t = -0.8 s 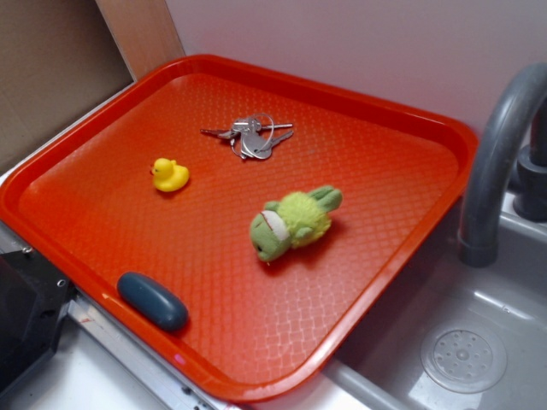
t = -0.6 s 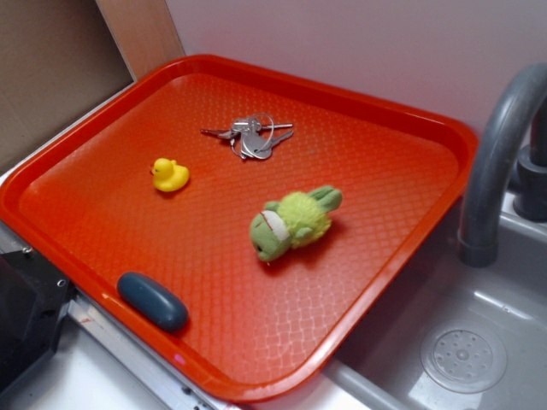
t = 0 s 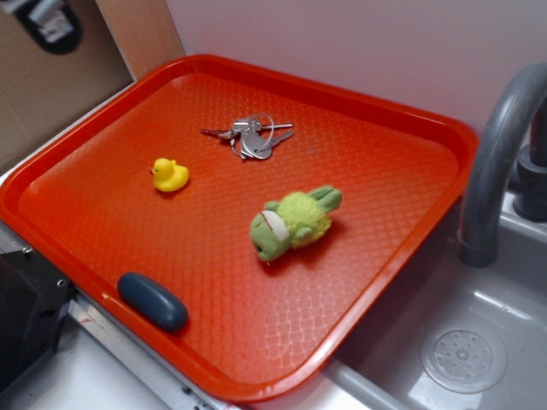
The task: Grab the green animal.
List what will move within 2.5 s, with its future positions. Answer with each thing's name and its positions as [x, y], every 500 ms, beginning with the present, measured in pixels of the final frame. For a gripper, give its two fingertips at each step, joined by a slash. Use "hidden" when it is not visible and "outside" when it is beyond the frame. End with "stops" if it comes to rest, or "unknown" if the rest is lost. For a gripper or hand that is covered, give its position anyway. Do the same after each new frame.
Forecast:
green plush animal: [292, 223] [292, 223] [292, 223] [299, 229] [278, 206] [203, 100]
robot's right gripper: [56, 11]/[78, 38] [228, 92]/[245, 137] [271, 184]/[290, 237] [290, 223]/[308, 282] [292, 234]/[306, 279] [205, 111]/[229, 147]

